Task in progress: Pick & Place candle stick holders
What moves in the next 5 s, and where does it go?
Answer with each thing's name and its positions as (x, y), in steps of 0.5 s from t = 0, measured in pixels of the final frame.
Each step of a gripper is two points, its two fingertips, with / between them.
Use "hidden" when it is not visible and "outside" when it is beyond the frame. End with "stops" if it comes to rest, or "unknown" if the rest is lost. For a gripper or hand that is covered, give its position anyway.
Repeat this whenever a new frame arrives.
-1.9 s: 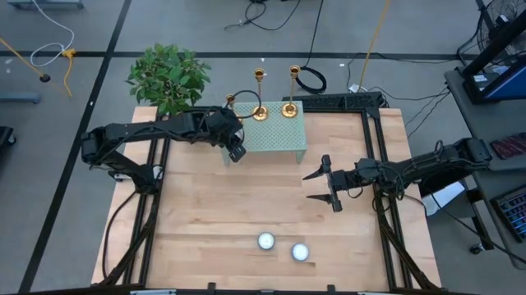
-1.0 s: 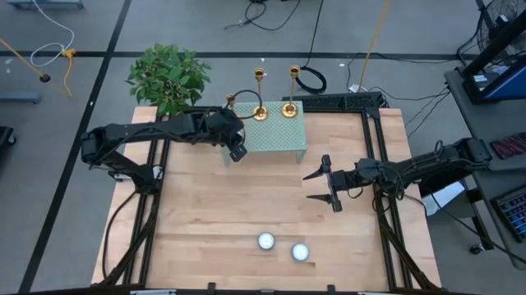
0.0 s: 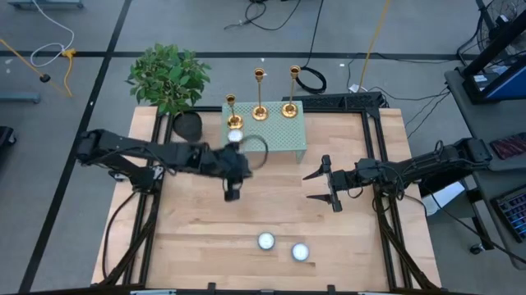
tealight in gray-green holder: (266, 241) (266, 241) (266, 241) (266, 241) (266, 241) (266, 241) (266, 241) (266, 241) (266, 241) (266, 235) (271, 195)
robot's left gripper: (252, 172)/(252, 175) (264, 201)/(264, 204) (268, 209)/(268, 212) (271, 216)/(269, 226) (269, 230)/(269, 237) (267, 229)/(267, 236) (263, 243)/(261, 250) (264, 241)/(262, 249) (265, 246)/(262, 253) (266, 243)/(265, 244) (276, 207)/(276, 207)

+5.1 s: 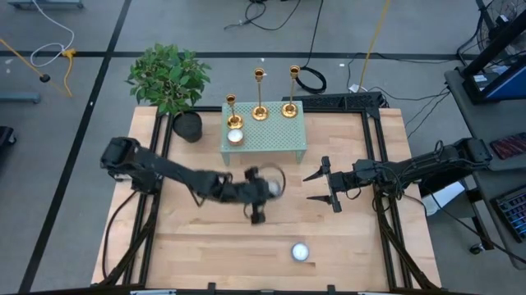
tealight in gray-green holder: (271, 189) (265, 150) hidden hidden hidden (259, 138) stops
tealight in blue holder: (300, 252) (300, 252) (300, 252) (300, 252) (300, 252) (300, 252) (300, 252) (301, 251) (302, 250) (302, 248) (295, 221)
robot's left gripper: (275, 197)/(275, 197) (272, 150)/(273, 150) (265, 140)/(265, 140) (264, 135)/(266, 139) (272, 136)/(274, 140) (263, 148)/(265, 153) (261, 158)/(262, 163) stops
robot's right gripper: (307, 197)/(303, 182) (307, 197)/(303, 182) (307, 198)/(303, 182) (307, 197)/(303, 182) (313, 210)/(306, 196) (312, 244)/(305, 232) (304, 265)/(297, 253) (305, 265)/(301, 256) (305, 260)/(302, 253) (304, 257)/(304, 256) (296, 233)/(296, 233)

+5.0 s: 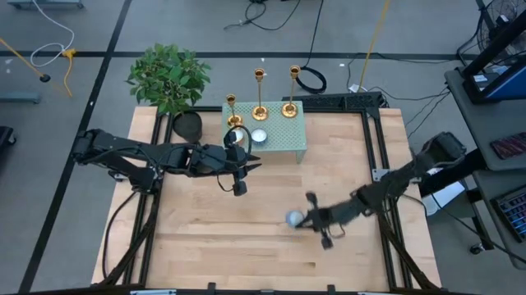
tealight in blue holder: (294, 219) (289, 149) (290, 139) stops
robot's left gripper: (260, 158)/(261, 163) (260, 158)/(261, 163) (260, 158)/(261, 163) (260, 158)/(261, 163) (260, 158)/(261, 163) (237, 146)/(237, 146) (207, 142)/(207, 142) (205, 155)/(205, 156) (206, 159)/(207, 160) (209, 163)/(209, 164) (210, 165)/(211, 167)
robot's right gripper: (295, 229)/(295, 229) (286, 158)/(286, 158) (287, 142)/(287, 142) (288, 144)/(288, 143) (287, 144)/(288, 139) (287, 137)/(288, 131) (304, 138)/(304, 132) (318, 149)/(319, 142) (325, 156)/(325, 151) (325, 159)/(325, 154) (324, 161)/(325, 156)

